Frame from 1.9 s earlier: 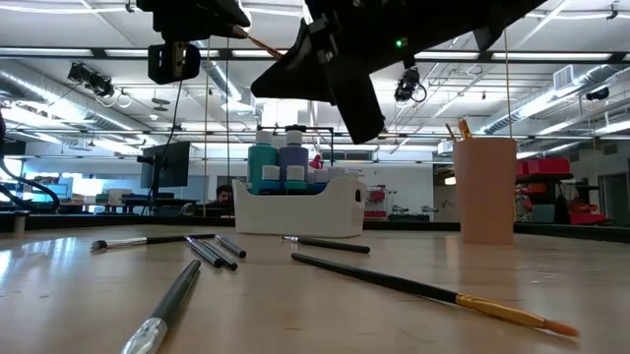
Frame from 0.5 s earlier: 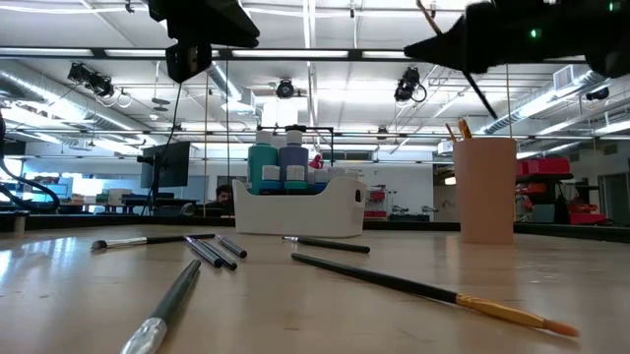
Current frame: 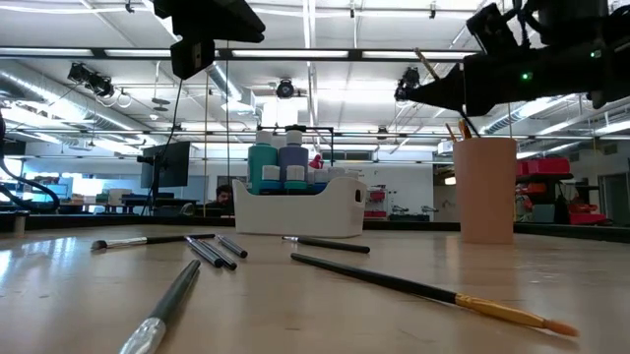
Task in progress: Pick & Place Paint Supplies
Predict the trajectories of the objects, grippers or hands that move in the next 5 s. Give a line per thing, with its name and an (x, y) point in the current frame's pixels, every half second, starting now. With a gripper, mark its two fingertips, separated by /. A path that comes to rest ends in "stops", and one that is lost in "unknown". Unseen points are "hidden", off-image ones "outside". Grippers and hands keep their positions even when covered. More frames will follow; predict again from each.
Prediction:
small gold-ferrule paintbrush: (451, 99) (474, 161) stops
dark-bristled silver-ferrule paintbrush: (154, 240) (154, 240) (154, 240) (154, 240) (154, 240) (155, 240) (156, 240) (156, 240) (168, 225) (219, 160) (265, 136)
thin black paintbrush: (203, 252) (203, 252) (203, 252) (203, 252) (203, 252) (203, 252) (203, 252) (203, 252) (204, 252) (209, 255) (218, 255)
long black paintbrush: (217, 254) (217, 254) (217, 254) (217, 254) (217, 254) (217, 254) (217, 254) (217, 254) (228, 257) (277, 271) (296, 271)
thin black paintbrush: (230, 246) (230, 246) (230, 246) (230, 246) (230, 246) (230, 246) (230, 246) (230, 246) (245, 247) (304, 254) (320, 254)
small silver-ferrule paintbrush: (327, 244) (327, 244) (327, 244) (327, 244) (327, 244) (327, 244) (327, 244) (327, 244) (328, 244) (337, 244) (352, 243)
large gold-ferrule paintbrush: (434, 293) (434, 293) (434, 293) (434, 293) (434, 293) (434, 293) (434, 293) (434, 293) (434, 294) (431, 296) (421, 298)
large silver-ferrule paintbrush: (164, 309) (164, 309) (164, 309) (164, 309) (164, 309) (164, 309) (164, 309) (164, 309) (161, 309) (153, 309) (177, 309)
robot's left gripper: (261, 37)/(262, 29) (261, 38)/(262, 30) (251, 68)/(252, 63) (163, 153)/(170, 143) (131, 199)/(136, 184) (94, 247)/(96, 245) (81, 236)/(86, 234) (101, 236)/(110, 236) (96, 246)/(96, 246) (166, 150)/(167, 150) (216, 125)/(216, 125)
robot's right gripper: (405, 95)/(406, 95) (404, 95)/(405, 95) outside outside outside outside outside outside outside (318, 9)/(308, 9) (244, 113)/(241, 96)

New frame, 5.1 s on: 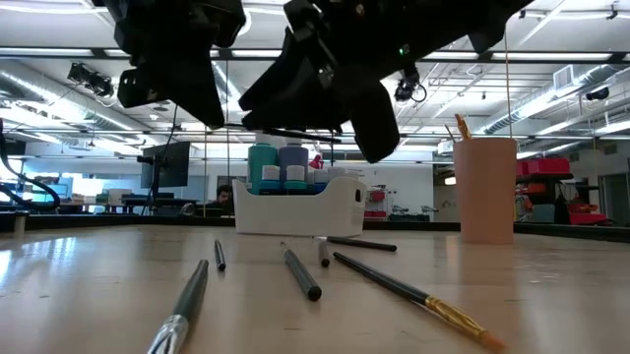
dark-bristled silver-ferrule paintbrush: (275, 132) (297, 133) (319, 134) (361, 111) (433, 52) (459, 105) (474, 171) stops
small silver-ferrule paintbrush: (355, 243) (374, 242) (392, 241) (413, 241) (436, 240) (460, 240) stops
large silver-ferrule paintbrush: (182, 309) (175, 309) (168, 309) (163, 309) (160, 309) (170, 309) stops
robot's left gripper: (218, 123)/(218, 123) (229, 112)/(229, 112) (238, 108)/(241, 101) (252, 107)/(258, 100) (257, 99)/(262, 93) (261, 97)/(265, 91) (269, 89)/(274, 82) (267, 91)/(273, 84) (246, 112)/(254, 104) (224, 184)/(245, 178) (199, 240)/(222, 238)
robot's right gripper: (248, 121)/(244, 104) (254, 129)/(251, 120) (264, 140)/(264, 138) (315, 91)/(315, 90) (391, 46)/(392, 46) (427, 93)/(427, 93) (427, 104)/(430, 104) (431, 55)/(434, 59) (422, 34)/(422, 39) stops

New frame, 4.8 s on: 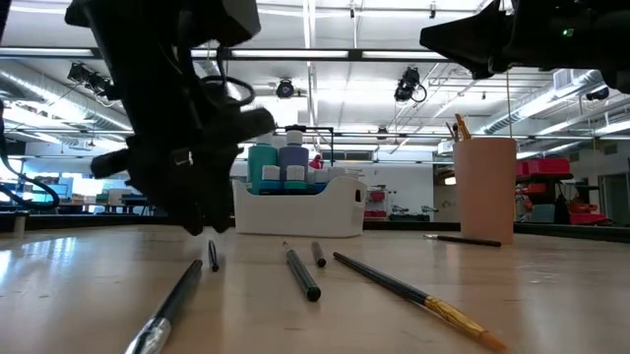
thin black paintbrush: (213, 255) (213, 255) (207, 255) (210, 248) (227, 221) (238, 241) (235, 249) (238, 250) (211, 238) (220, 145) (239, 43)
robot's left gripper: (202, 230)/(226, 227) (207, 237)/(224, 236) (213, 239)/(214, 239) (234, 224)/(234, 224) (272, 177)/(272, 177) (290, 133)/(290, 133) (271, 190)/(280, 188) (260, 243)/(278, 244) (268, 242)/(269, 242) (289, 129)/(289, 129) outside
robot's right gripper: (421, 35)/(420, 40) (421, 36)/(419, 41) (420, 36)/(419, 41) (426, 22)/(422, 28) (392, 44)/(384, 62) (314, 116)/(317, 136) (305, 134)/(308, 153) (316, 151)/(317, 167) (330, 138)/(325, 161) (314, 146)/(314, 162) (267, 17)/(267, 45)

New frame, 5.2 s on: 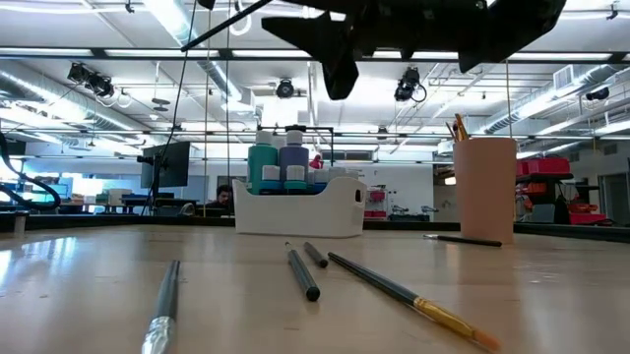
thin black paintbrush: (241, 15) (244, 17) (246, 19) (352, 61) (463, 65) (477, 103) (481, 150) (477, 171) stops
robot's right gripper: outside/(266, 25) outside outside (349, 21)/(349, 23) (449, 53)/(449, 53) (465, 84)/(465, 85) (466, 119)/(465, 120) (455, 82)/(452, 90) (510, 33)/(490, 63) (608, 190)/(581, 202) (579, 209)/(561, 214)

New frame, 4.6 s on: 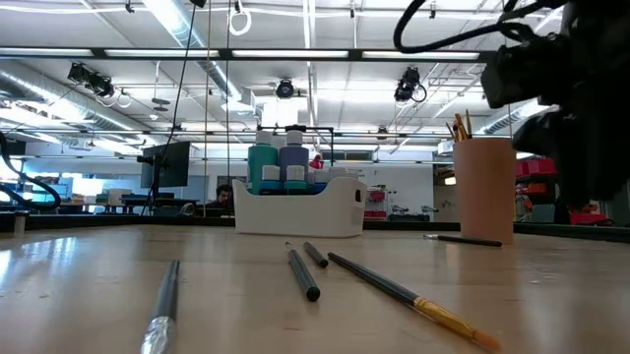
small gold-ferrule paintbrush: (474, 161) (474, 161) (469, 166) (461, 174) (458, 174) (454, 173) (450, 172) stops
dark-bristled silver-ferrule paintbrush: (474, 175) (474, 175) (471, 177) (467, 179) (465, 179) (461, 180) (457, 181) stops
thin black paintbrush: (476, 171) (476, 171) (474, 172) (471, 173) (470, 175) (468, 176) stops
small silver-ferrule paintbrush: (463, 240) (463, 240) (463, 240) (463, 240) (460, 240) (452, 240) (445, 240) (452, 240) (456, 240) (453, 240) (447, 240)
peach cup: (485, 191) (485, 191) (480, 191) (471, 192) (468, 192) (461, 192) (455, 192) stops
robot's right gripper: (599, 199)/(575, 207) (595, 216)/(577, 221) (538, 221)/(531, 224) (530, 239)/(524, 238) (545, 239)/(537, 233) (507, 233)/(502, 230) (557, 234)/(546, 235) (478, 139)/(471, 140) (500, 221)/(492, 216) (503, 238)/(493, 229) (483, 252)/(477, 246)

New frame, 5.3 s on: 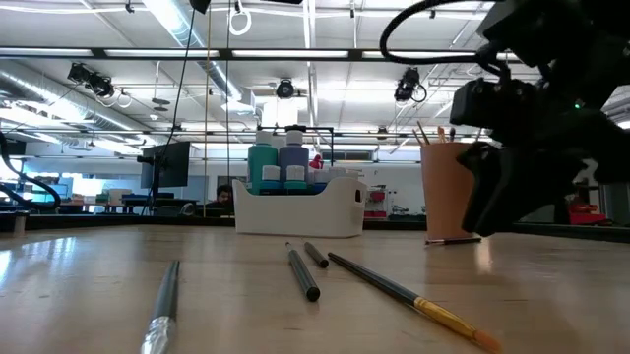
small silver-ferrule paintbrush: (453, 241) (456, 241) (454, 241) (453, 241) (453, 241) (443, 186) (437, 144) (439, 143) (441, 141) (444, 152) (448, 171)
robot's left gripper: outside (302, 0)/outside (302, 0)/outside (303, 0)/outside (303, 1)/outside (303, 1)/outside outside outside outside outside (306, 70)/(310, 63)
robot's right gripper: (477, 233)/(465, 229) (445, 165)/(426, 162) (452, 243)/(431, 236) (434, 244)/(416, 236) (427, 244)/(419, 242) (430, 237)/(430, 237) (399, 13)/(399, 13) (410, 15)/(410, 15) (426, 86)/(426, 86) (429, 102)/(430, 105) (428, 68)/(426, 74)

